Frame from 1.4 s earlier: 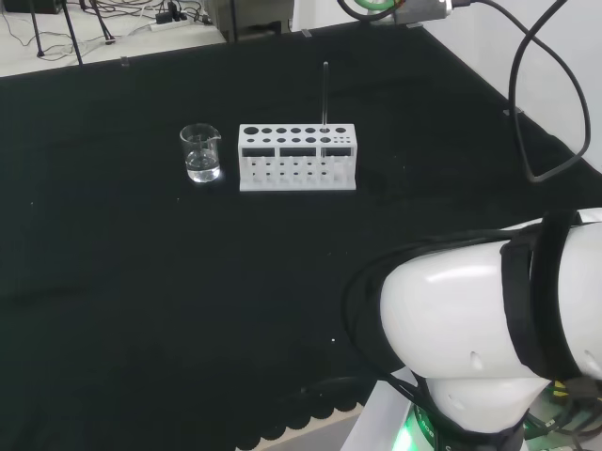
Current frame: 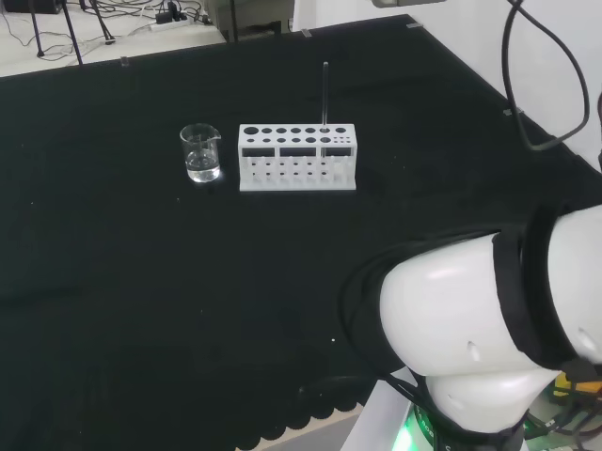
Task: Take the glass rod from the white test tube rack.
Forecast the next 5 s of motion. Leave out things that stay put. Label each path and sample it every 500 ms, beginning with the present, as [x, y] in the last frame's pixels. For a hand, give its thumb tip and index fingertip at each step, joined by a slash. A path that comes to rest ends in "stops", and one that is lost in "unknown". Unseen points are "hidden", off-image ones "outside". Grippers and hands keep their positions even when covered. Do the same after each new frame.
white robot hand: outside outside [315, 8]/[309, 2] [305, 17]/[297, 21] [294, 28]/[301, 33] [302, 37]/[311, 40] [305, 40]/[314, 46] [311, 54]/[319, 61] [312, 69]/[321, 74] [315, 77]/[321, 80] [323, 82]/[327, 80]

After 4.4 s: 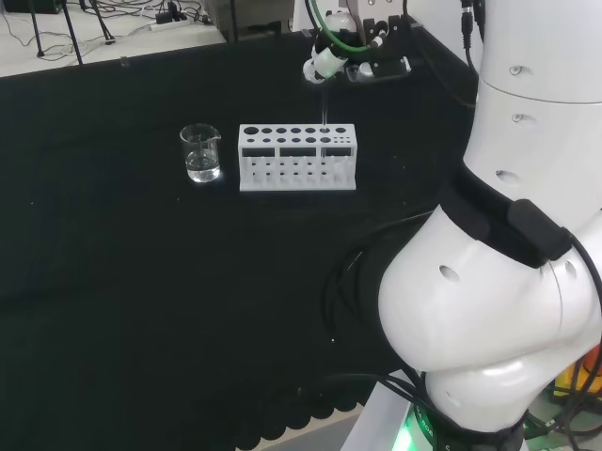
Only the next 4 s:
clear glass rod: [325, 118] [325, 118] [323, 118] [323, 118] [323, 117] [323, 116] [329, 91] [332, 65] [325, 41]
white robot hand: [313, 76]/[319, 80] [323, 81]/[328, 80] [326, 85]/[320, 82] [325, 84]/[319, 81] [323, 83]/[318, 80] [322, 83]/[317, 80] [330, 60]/[324, 56] [335, 35]/[328, 31] [326, 8]/[321, 5]

